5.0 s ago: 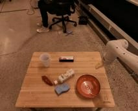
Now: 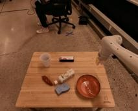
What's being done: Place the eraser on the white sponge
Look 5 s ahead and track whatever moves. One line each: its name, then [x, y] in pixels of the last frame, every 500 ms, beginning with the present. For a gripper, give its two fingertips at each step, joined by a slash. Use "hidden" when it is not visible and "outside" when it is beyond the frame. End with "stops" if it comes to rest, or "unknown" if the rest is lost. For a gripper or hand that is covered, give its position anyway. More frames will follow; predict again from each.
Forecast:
robot's right gripper: [95, 64]/[102, 62] [95, 64]/[102, 62] [94, 64]/[101, 62] [94, 64]/[101, 62] [93, 63]/[99, 61] [92, 62]/[98, 60] [90, 62]/[96, 60] [91, 62]/[97, 60] [84, 62]/[90, 60] [83, 62]/[90, 59] [83, 61]/[89, 59]

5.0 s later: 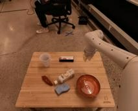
robot's right gripper: [83, 61]/[89, 59] [81, 61]/[87, 58] [80, 59]/[86, 57] [78, 60]/[84, 58] [80, 60]/[86, 57] [78, 59]/[84, 57] [77, 58]/[83, 55] [74, 58]/[80, 55] [74, 57]/[80, 54] [73, 55]/[78, 53] [71, 55]/[76, 53]

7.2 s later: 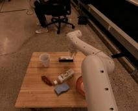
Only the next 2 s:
robot's right gripper: [69, 56]/[74, 54] [69, 57]/[74, 55] [68, 59]/[74, 56] [65, 58]/[75, 53] [64, 59]/[71, 52]

